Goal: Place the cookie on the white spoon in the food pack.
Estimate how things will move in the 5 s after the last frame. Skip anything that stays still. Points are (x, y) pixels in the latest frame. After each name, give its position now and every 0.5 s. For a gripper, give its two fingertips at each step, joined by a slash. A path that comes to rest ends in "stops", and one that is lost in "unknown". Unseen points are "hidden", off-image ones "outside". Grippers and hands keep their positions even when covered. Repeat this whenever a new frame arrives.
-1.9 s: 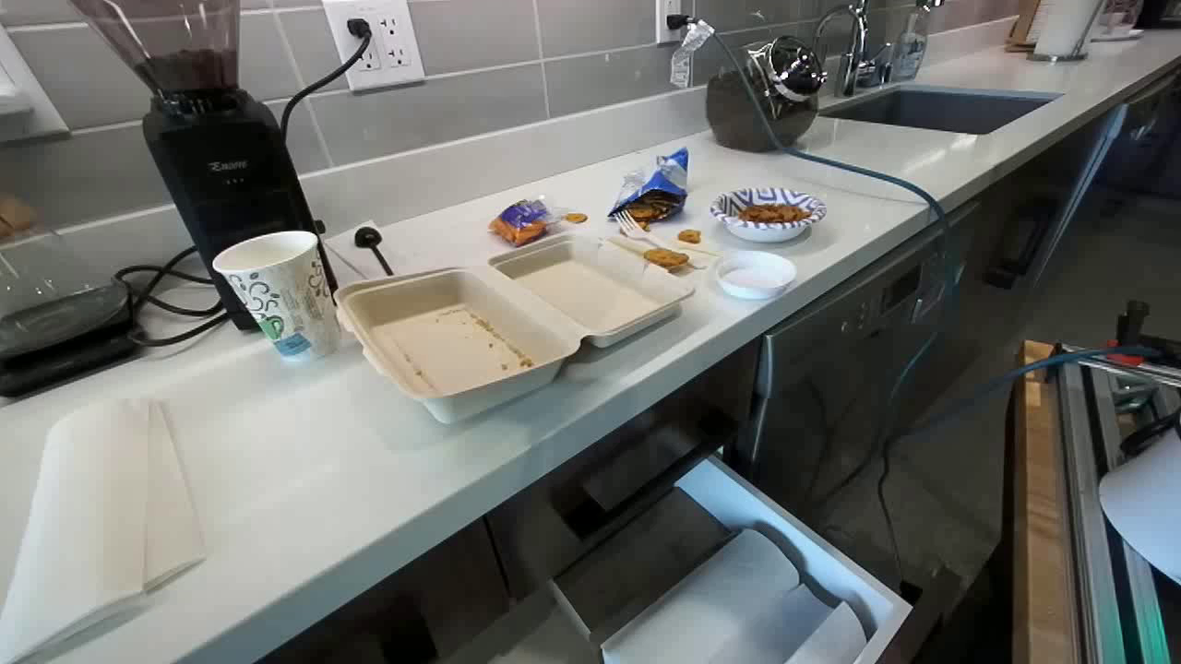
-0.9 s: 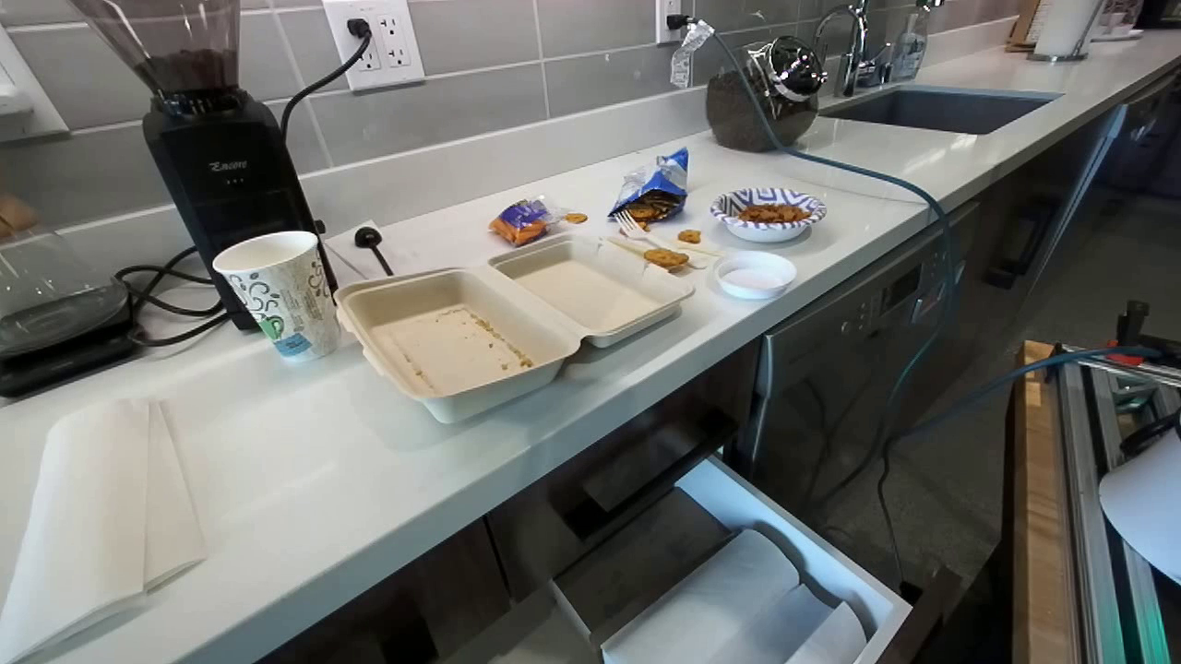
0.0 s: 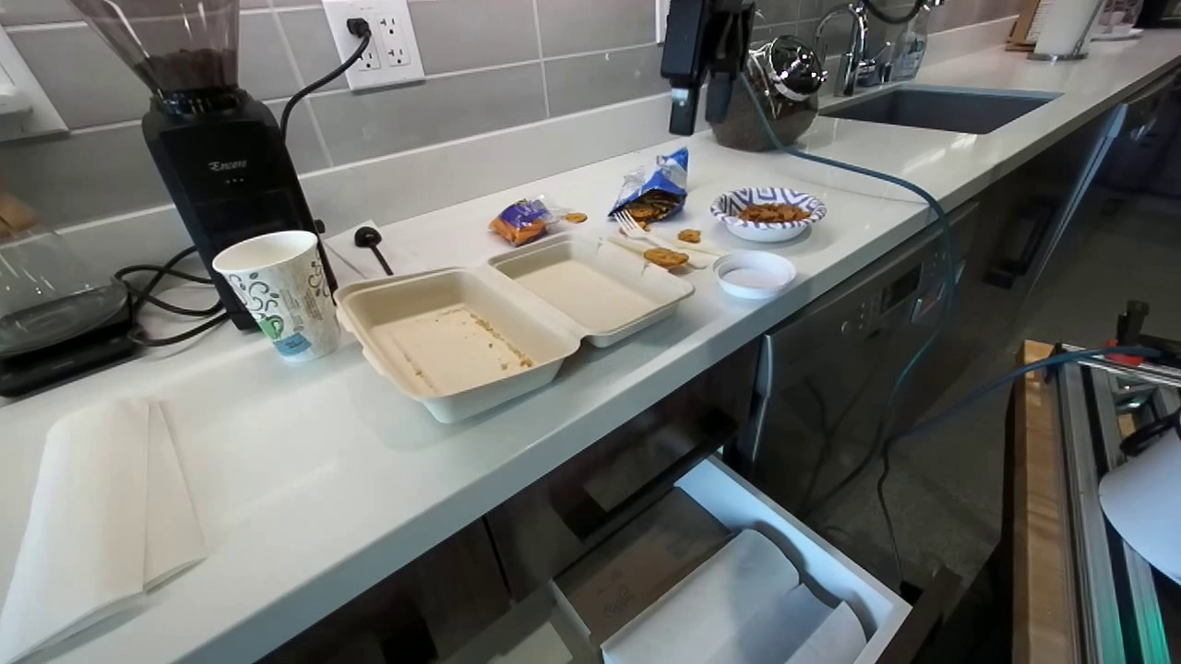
gripper: (714, 123)/(683, 136) (702, 167)/(666, 184) (703, 165)/(665, 183) (685, 186)/(636, 207) (676, 194)/(628, 216) (669, 207)/(621, 229) (664, 214)/(620, 234) (662, 225)/(626, 242) (658, 235)/(629, 249) (656, 239)/(627, 253) (647, 240)/(625, 251)

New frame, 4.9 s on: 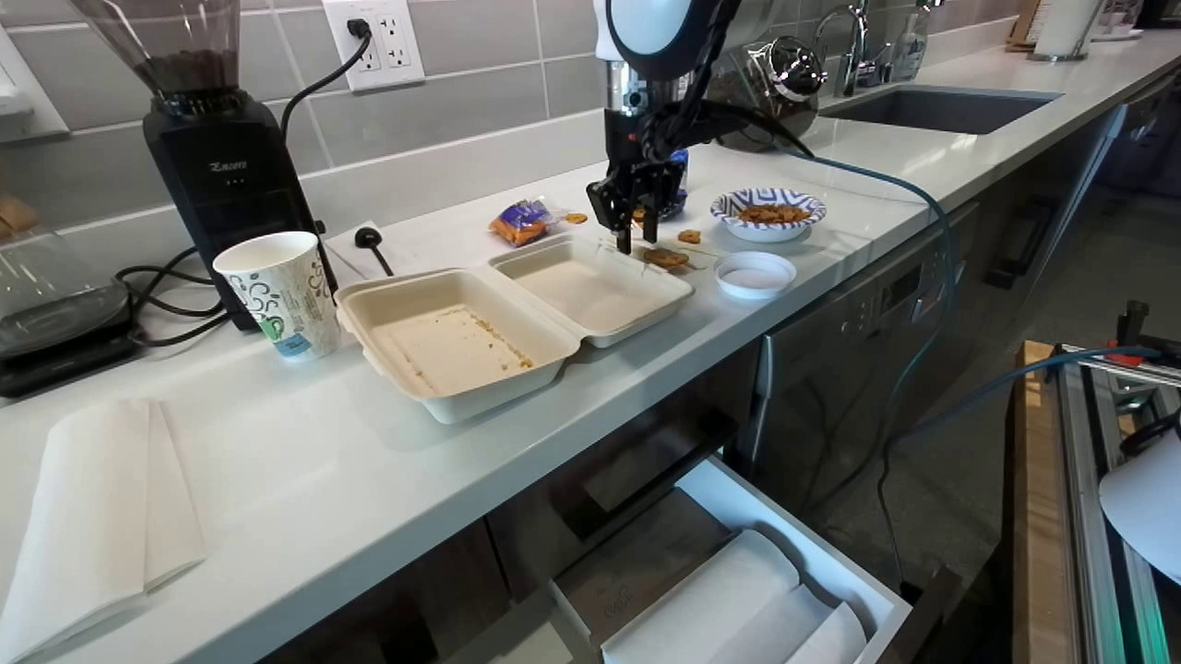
white plastic spoon: (648, 253) (648, 253) (648, 253) (648, 253) (644, 249) (643, 236) (638, 228) (628, 224) (619, 221) (608, 224) (575, 235)
brown cookie: (666, 258) (666, 258) (666, 258) (665, 258) (662, 255) (662, 241) (657, 234) (648, 230) (639, 226) (628, 229) (595, 242)
gripper: (649, 240)/(625, 251) (645, 242)/(626, 251) (645, 246)/(629, 254) (640, 249)/(633, 252) (639, 246)/(631, 249) (638, 234)/(631, 237) (633, 220)/(626, 223) (611, 220)/(604, 223) (612, 219)/(605, 222) (606, 221)/(599, 224) (570, 234)/(562, 237)

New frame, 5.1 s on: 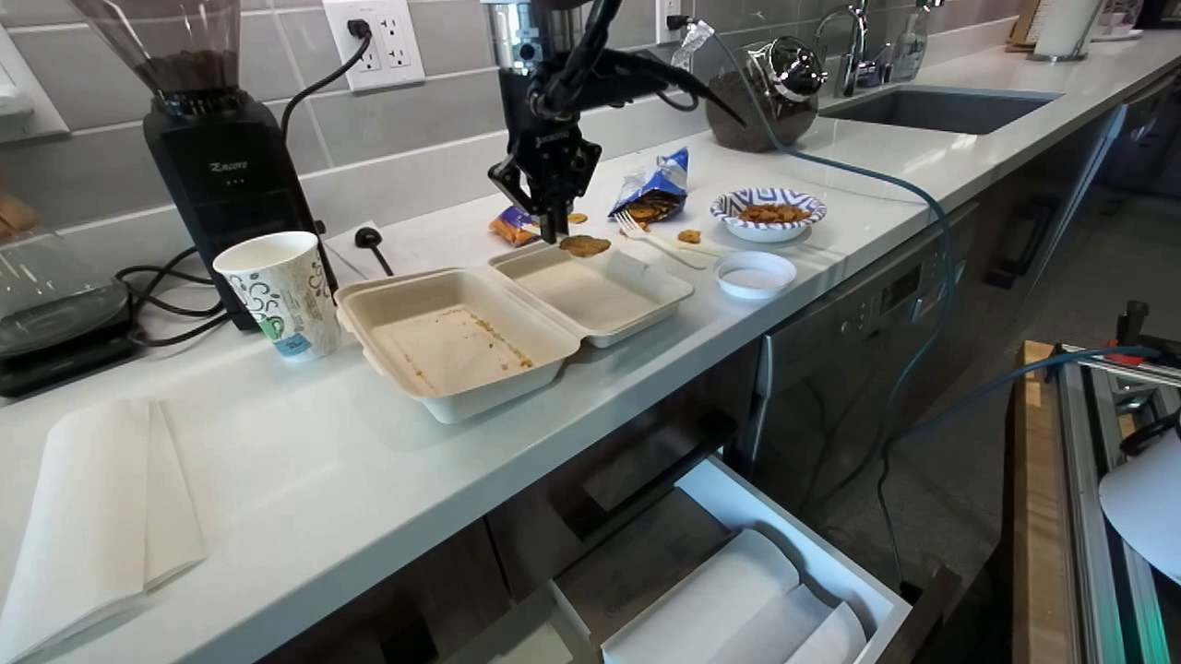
white plastic spoon: (565, 238) (538, 249) (510, 258) (483, 261) (463, 264) (447, 260) (441, 259) (434, 260) (416, 255) (398, 251) (380, 242)
brown cookie: (585, 245) (558, 257) (529, 266) (499, 271) (476, 275) (460, 272) (456, 272) (453, 274) (438, 273) (424, 272) (408, 266)
gripper: (561, 235)/(553, 239) (533, 245)/(523, 248) (507, 256)/(497, 259) (477, 256)/(466, 259) (462, 259)/(450, 262) (438, 249)/(427, 252) (434, 243)/(423, 246) (434, 250)/(423, 252) (418, 239)/(407, 241) (400, 231)/(389, 233) (374, 232)/(363, 234)

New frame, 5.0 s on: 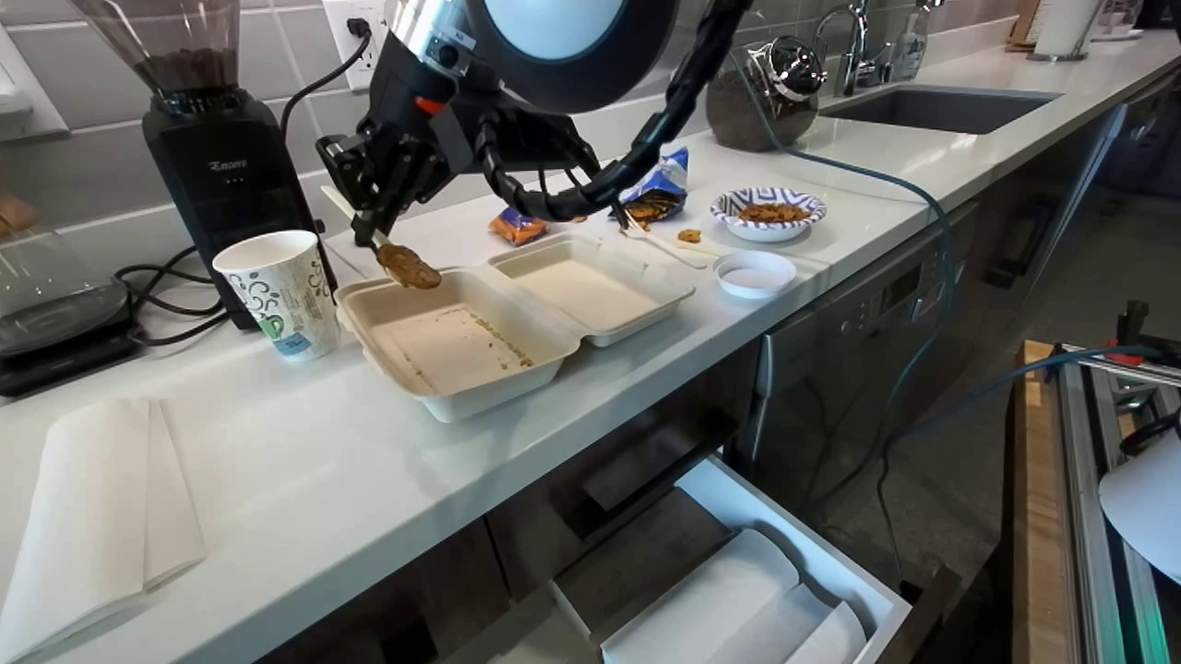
white plastic spoon: (380, 242) (376, 217) (369, 201) (371, 183) (362, 178) (351, 163) (347, 147) (351, 149) (366, 158) (399, 157) (433, 155)
brown cookie: (408, 266) (404, 244) (399, 231) (403, 219) (396, 214) (398, 213) (436, 275) (471, 336) stops
gripper: (374, 232)/(363, 234) (369, 206)/(358, 208) (361, 189)/(350, 191) (368, 175)/(357, 176) (358, 170)/(347, 171) (344, 160)/(333, 162) (349, 135)/(338, 137) (347, 139)/(336, 142) (355, 160)/(345, 163) (384, 161)/(374, 163) (429, 149)/(420, 151)

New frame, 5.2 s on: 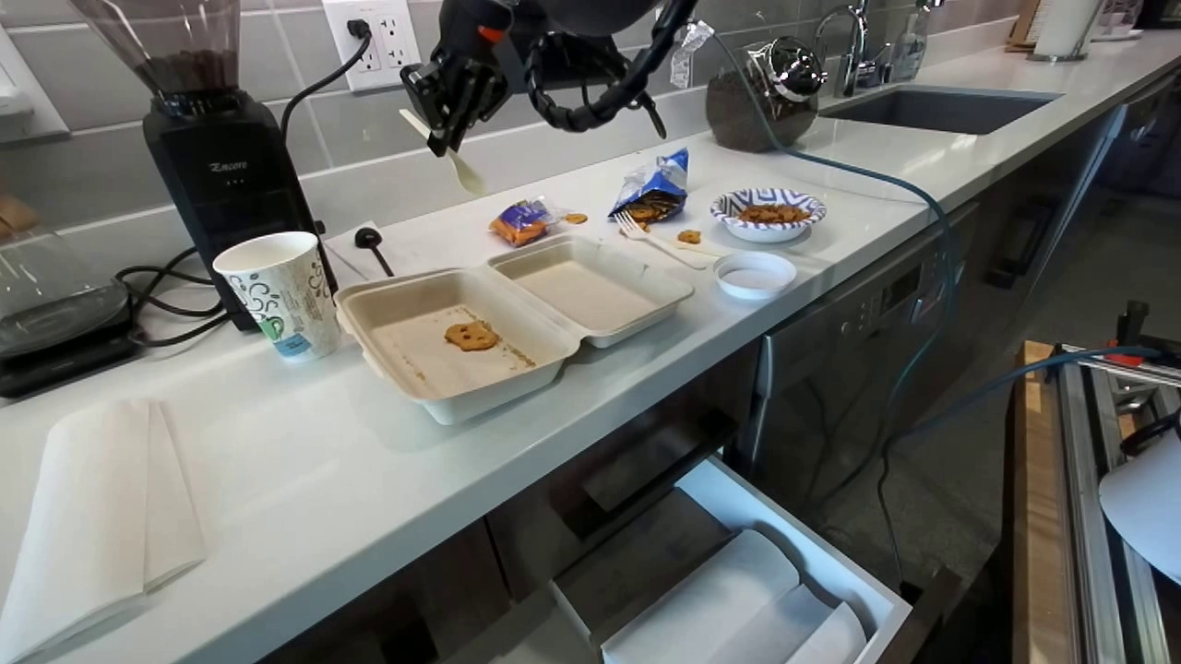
white plastic spoon: (447, 155) (448, 171) (491, 186) (529, 187) (552, 194) (562, 194) (581, 198) (601, 207) (621, 212) (638, 219) (649, 227)
gripper: (445, 148)/(436, 150) (445, 163)/(435, 166) (486, 178)/(477, 181) (519, 177)/(510, 180) (550, 189)/(543, 192) (552, 188)/(545, 191) (574, 192)/(568, 196) (589, 200)/(582, 204) (608, 210)/(603, 214) (630, 211)/(624, 215) (638, 224)/(632, 228)

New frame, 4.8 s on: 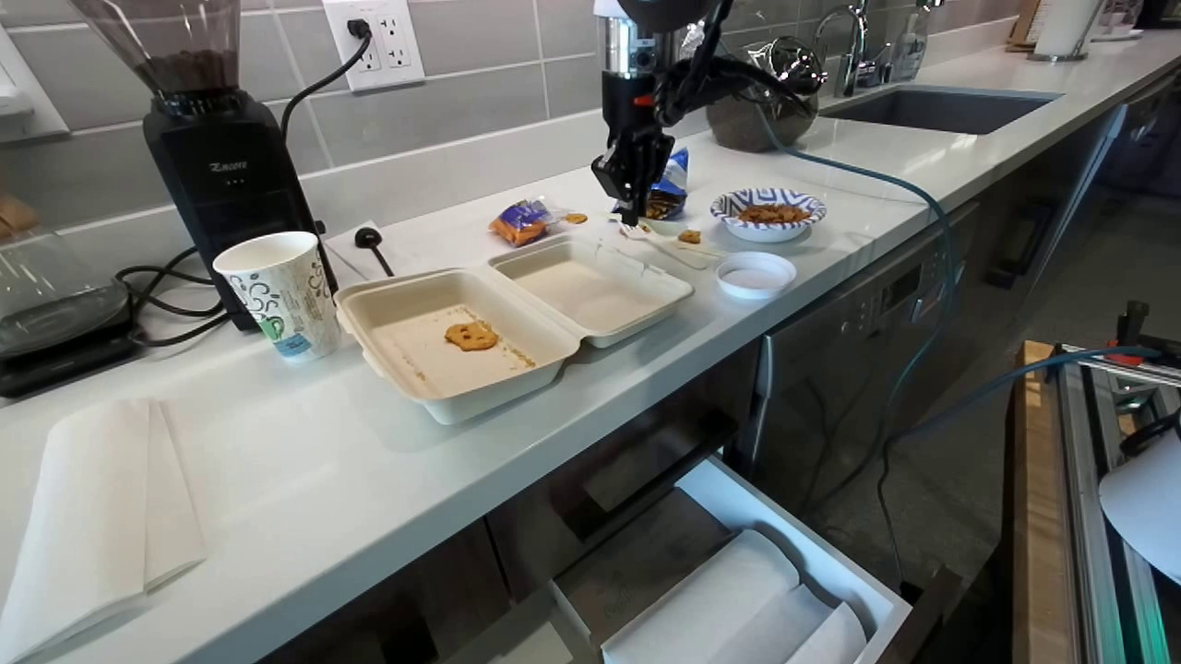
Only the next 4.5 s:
white plastic spoon: (648, 223) (652, 233) (653, 240) (655, 246) (657, 256) stops
gripper: (637, 219)/(631, 223) (641, 231)/(635, 234) (644, 236)/(638, 239) (646, 242)/(641, 245) (650, 250)/(644, 253) (655, 237)/(628, 251) (654, 215)/(612, 235) (657, 202)/(615, 223) (660, 187)/(618, 209) (669, 182)/(626, 205)

